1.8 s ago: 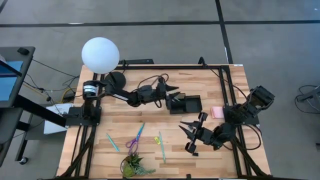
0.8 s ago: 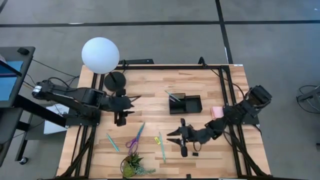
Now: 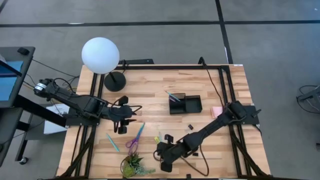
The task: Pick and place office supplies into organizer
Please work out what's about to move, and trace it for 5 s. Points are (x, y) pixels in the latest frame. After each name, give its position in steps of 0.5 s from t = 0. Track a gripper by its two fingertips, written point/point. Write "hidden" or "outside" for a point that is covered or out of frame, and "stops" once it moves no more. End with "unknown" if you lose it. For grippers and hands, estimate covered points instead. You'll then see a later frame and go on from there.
teal pencil: (162, 147) (162, 147) (163, 147) (169, 141) (174, 129) (174, 128) (174, 128) (174, 128) (175, 127) (175, 125) (175, 125)
robot's right gripper: (158, 155)/(158, 155) (156, 160)/(156, 160) (161, 159)/(161, 159) (172, 147)/(172, 147) (172, 139)/(172, 139) (182, 126)/(182, 126) (180, 127)/(180, 127) (179, 127)/(180, 124) (178, 133)/(179, 130) (178, 131)/(178, 127) (177, 125)/(178, 121)

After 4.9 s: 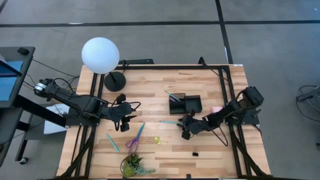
teal pencil: (175, 123) (174, 132) (169, 140) (165, 145) (166, 144) stops
robot's right gripper: (177, 124)/(178, 120) (177, 132)/(178, 129) (175, 139)/(176, 135) (161, 159)/(161, 155) (163, 156)/(164, 152) (165, 152)/(166, 147) (169, 146)/(170, 143) (172, 158)/(173, 154) (174, 152)/(175, 149) (173, 151)/(175, 148) (174, 150)/(175, 147)

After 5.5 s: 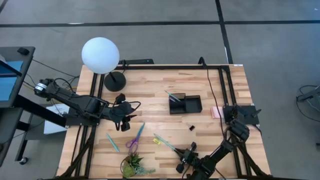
teal pencil: (166, 143) (175, 127) (184, 111) (189, 101) (187, 98) (185, 96) (183, 96) stops
robot's left gripper: (136, 110)/(136, 115) (136, 111)/(137, 115) (135, 110)/(136, 115) (135, 110)/(136, 115) (135, 110)/(135, 115) (135, 110)/(135, 115) (123, 114)/(124, 119) (115, 130)/(114, 135) (113, 143)/(111, 148) (117, 146)/(114, 150) (118, 144)/(116, 149)
robot's right gripper: (174, 147)/(175, 146) (175, 126)/(176, 126) (190, 108)/(190, 108) (193, 103)/(194, 102) (193, 100)/(194, 99) (188, 96)/(191, 93) (174, 101)/(176, 98) (171, 121)/(173, 118) (170, 122)/(172, 119) stops

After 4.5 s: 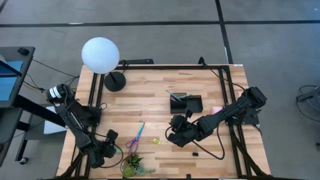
turquoise pen: (113, 143) (114, 142) (116, 141) (121, 139) (123, 131) (122, 128) (122, 128) (122, 128) (122, 128) (123, 127) (125, 123)
robot's left gripper: (117, 146)/(114, 150) (118, 144)/(116, 149) (120, 143)/(118, 147) (123, 141)/(122, 141) (131, 127)/(131, 127) (138, 118)/(138, 118) (119, 121)/(119, 121) (120, 123)/(120, 125) (123, 124)/(123, 129) (126, 125)/(126, 130) (129, 122)/(129, 123)

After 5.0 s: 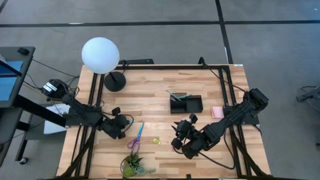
turquoise pen: (125, 123) (128, 118) (129, 117) (129, 117) (129, 117) (129, 117) (129, 117) (130, 117) (138, 114) (152, 109) (166, 104)
robot's left gripper: (129, 122)/(129, 123) (140, 112)/(140, 112) (143, 110)/(143, 110) (130, 116)/(130, 116) (128, 115)/(129, 117) (129, 113)/(131, 117) (130, 115)/(131, 118) (131, 114)/(133, 118) (133, 116)/(133, 116) (142, 117)/(142, 117) (165, 107)/(165, 108)
robot's right gripper: (172, 126)/(174, 123) (172, 125)/(174, 122) (172, 126)/(174, 123) (172, 126)/(174, 123) (171, 126)/(173, 123) (171, 124)/(173, 121) (170, 122)/(172, 119) (170, 122)/(172, 119) (170, 122)/(172, 119) (170, 121)/(172, 118) (180, 120)/(182, 117)

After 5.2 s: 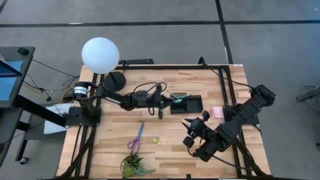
turquoise pen: (172, 102) (172, 102) (171, 102) (170, 103) (167, 106) (166, 107) (166, 106) (166, 106) (167, 105) stops
robot's left gripper: (175, 101)/(175, 102) (180, 102)/(180, 102) (177, 105)/(177, 106) (175, 104)/(175, 105) (173, 109)/(173, 109) (172, 107)/(172, 108) stops
robot's right gripper: (182, 122)/(184, 119) (185, 114)/(187, 111) (181, 100)/(184, 98) (179, 104)/(181, 101) (176, 101)/(179, 100) (175, 113)/(178, 110) (172, 107)/(175, 105) (166, 105)/(168, 103) (169, 103)/(170, 101) (169, 104)/(171, 101) (171, 103)/(174, 99)

